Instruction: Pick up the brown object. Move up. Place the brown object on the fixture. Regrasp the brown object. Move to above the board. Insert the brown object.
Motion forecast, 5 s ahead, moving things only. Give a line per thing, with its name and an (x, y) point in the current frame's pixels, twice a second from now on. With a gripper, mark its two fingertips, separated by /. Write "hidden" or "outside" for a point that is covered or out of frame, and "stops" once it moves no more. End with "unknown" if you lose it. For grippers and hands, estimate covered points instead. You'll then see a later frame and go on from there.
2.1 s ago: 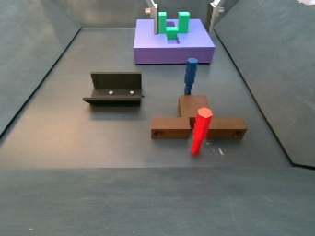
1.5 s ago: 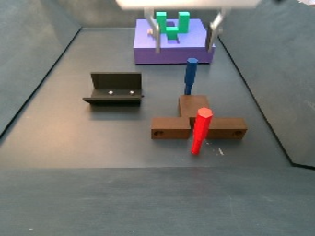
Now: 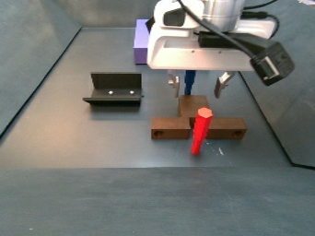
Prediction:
brown T-shaped block: (197, 121) (197, 121) (197, 121) (197, 121) (201, 121) (198, 120) (198, 117) (200, 113) (202, 102) (195, 82) (163, 49)
gripper: (176, 94)/(214, 95) (174, 98)/(211, 99) (175, 103)/(211, 104) (176, 106)/(211, 107) (183, 106)/(206, 107) (184, 105)/(200, 105) (184, 105)/(200, 106) (186, 102)/(202, 103) (189, 85)/(207, 86) (179, 68)/(198, 69) (153, 30)/(174, 31)

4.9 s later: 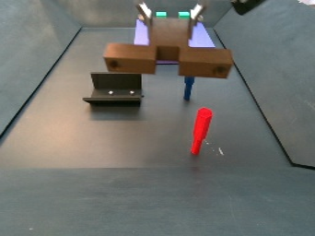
brown T-shaped block: (168, 51) (144, 38) (131, 50) (119, 61) (109, 57) (110, 69) (113, 78) (115, 82) stops
gripper: (157, 35)/(178, 36) (136, 16)/(158, 19) (121, 16)/(142, 18) (113, 40)/(131, 41) (104, 37)/(121, 39) (105, 48)/(122, 50) (108, 59)/(124, 60) (109, 62)/(125, 63) (110, 62)/(125, 63) (95, 49)/(131, 52) (80, 25)/(119, 29)

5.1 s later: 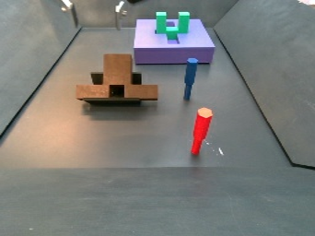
gripper: (75, 24)/(115, 27) (67, 21)/(109, 24) (68, 15)/(109, 17) (73, 11)/(113, 9) (84, 31)/(124, 26) (86, 40)/(125, 36) (88, 42)/(126, 38) (93, 40)/(131, 39) (97, 47)/(134, 46) (99, 57)/(135, 57) (99, 68)/(135, 68)

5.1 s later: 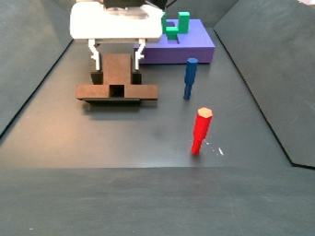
brown T-shaped block: (117, 81) (119, 80) (120, 79) (119, 79) (116, 65) (106, 12) hidden hidden hidden hidden hidden
gripper: (100, 71)/(135, 70) (110, 74)/(126, 74) (112, 74)/(128, 73) (112, 74)/(127, 74) (107, 63)/(124, 63) outside outside outside outside outside outside

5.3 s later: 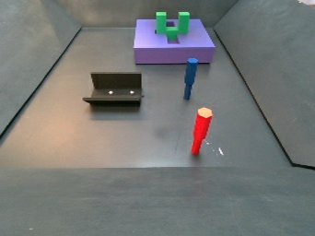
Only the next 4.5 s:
brown T-shaped block: hidden hidden hidden (173, 0) (172, 3) (173, 7) (173, 13) (173, 22) (173, 24) (172, 27)
gripper: outside outside outside outside outside outside outside/(171, 1) (171, 8)/(172, 12) (171, 10)/(171, 14) (169, 15)/(170, 19)

